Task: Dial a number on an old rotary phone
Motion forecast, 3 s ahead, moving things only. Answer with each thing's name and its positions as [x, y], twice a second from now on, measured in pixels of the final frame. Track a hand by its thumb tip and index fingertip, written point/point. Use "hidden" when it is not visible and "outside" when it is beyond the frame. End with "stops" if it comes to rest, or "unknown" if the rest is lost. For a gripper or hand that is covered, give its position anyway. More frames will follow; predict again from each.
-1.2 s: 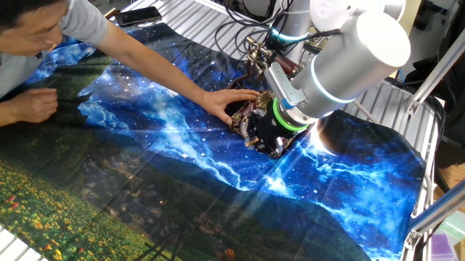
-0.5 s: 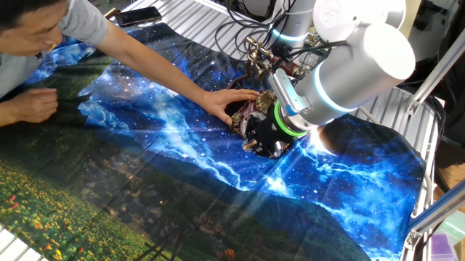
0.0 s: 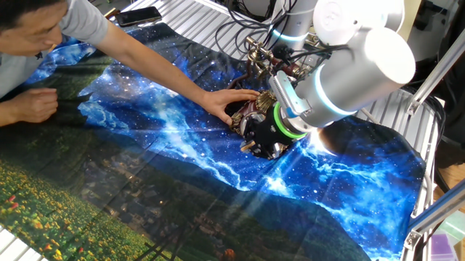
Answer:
small wooden stick: [251, 144] [250, 148] [248, 152] [244, 153] [242, 152] [240, 146] [238, 143]
hand on the right: [232, 123]/[257, 98] [232, 123]/[257, 98] [232, 123]/[257, 98] [231, 123]/[256, 99] [223, 125]/[244, 106] [191, 133]/[201, 128] [181, 138]/[190, 133]

